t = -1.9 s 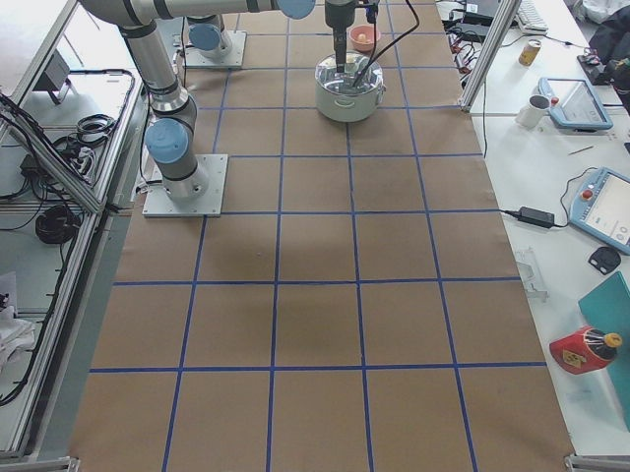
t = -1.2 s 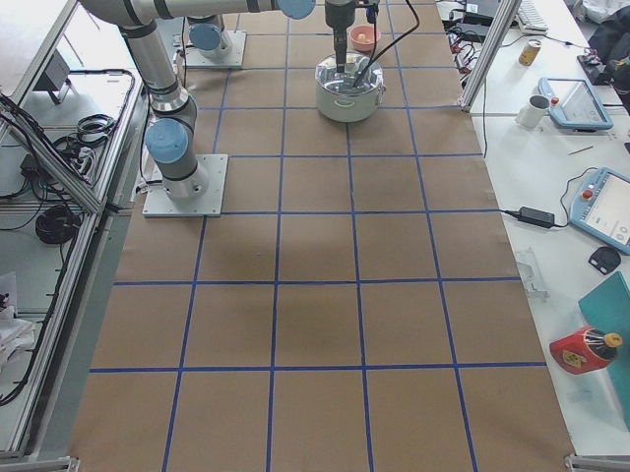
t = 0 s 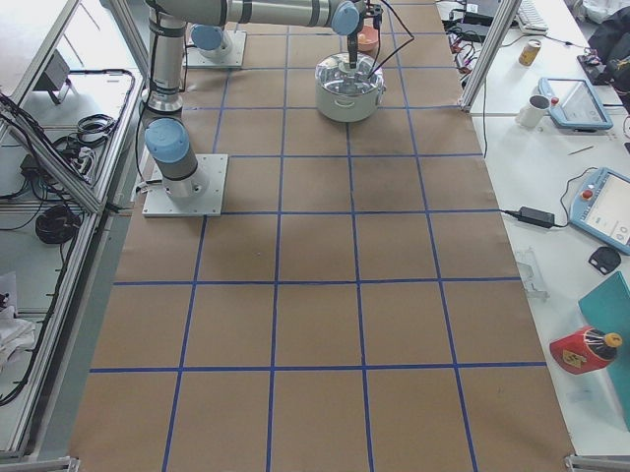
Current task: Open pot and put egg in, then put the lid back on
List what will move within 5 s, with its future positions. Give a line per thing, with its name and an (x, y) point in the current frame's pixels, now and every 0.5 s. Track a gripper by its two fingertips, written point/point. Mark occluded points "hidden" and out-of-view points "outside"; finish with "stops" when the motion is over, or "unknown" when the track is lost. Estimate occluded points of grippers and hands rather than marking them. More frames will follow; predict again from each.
glass pot lid: (348, 75) (348, 75) (348, 73) (345, 69) (339, 65) (336, 75) stops
robot's left gripper: outside (337, 4)/(359, 7) (344, 17)/(364, 17) (348, 27)/(368, 26) (350, 30)/(367, 29) (350, 34)/(366, 34) (349, 37)/(365, 37) (348, 40)/(364, 40) stops
robot's right gripper: (352, 54)/(353, 70) (352, 58)/(352, 72) (351, 62)/(352, 70) (349, 52)/(349, 61) (342, 51)/(341, 60) (340, 60)/(339, 70) stops

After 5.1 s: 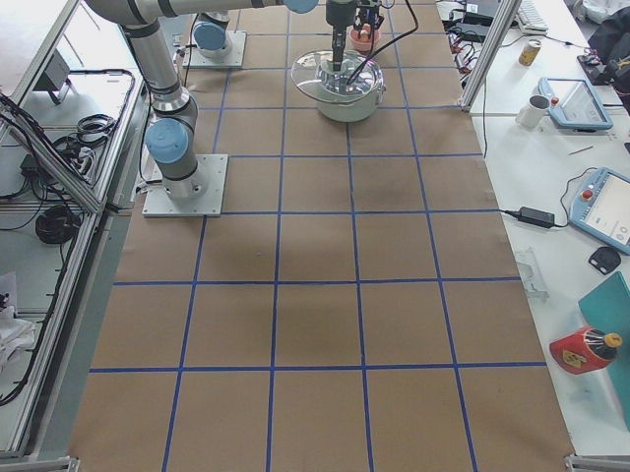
brown egg: (364, 35) (365, 21) (365, 16) (361, 30) (355, 51) (350, 69) (348, 79) (346, 90) stops
robot's left gripper: (354, 39)/(363, 38) (356, 27)/(366, 26) (360, 21)/(371, 19) (358, 34)/(369, 31) (349, 55)/(361, 52) (344, 75)/(356, 74) (341, 86)/(352, 85) (338, 92)/(349, 91) (337, 93)/(348, 92) (337, 91)/(348, 91) (337, 85)/(352, 84)

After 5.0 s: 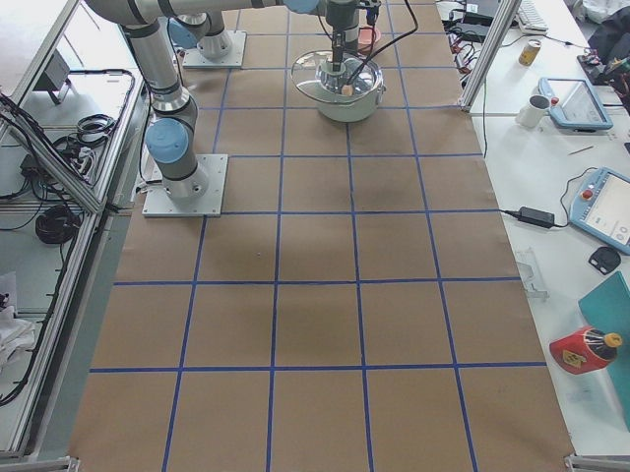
glass pot lid: (335, 77) (335, 77) (338, 76) (344, 73) (350, 71) stops
robot's left gripper: (337, 86)/(352, 85) (340, 60)/(356, 60) (346, 14)/(363, 17) outside outside outside outside outside stops
robot's right gripper: (338, 61)/(337, 71) (338, 61)/(337, 71) (341, 60)/(340, 70) (356, 56)/(356, 66) (361, 56)/(361, 65) (352, 57)/(353, 66) (351, 59)/(351, 68) stops

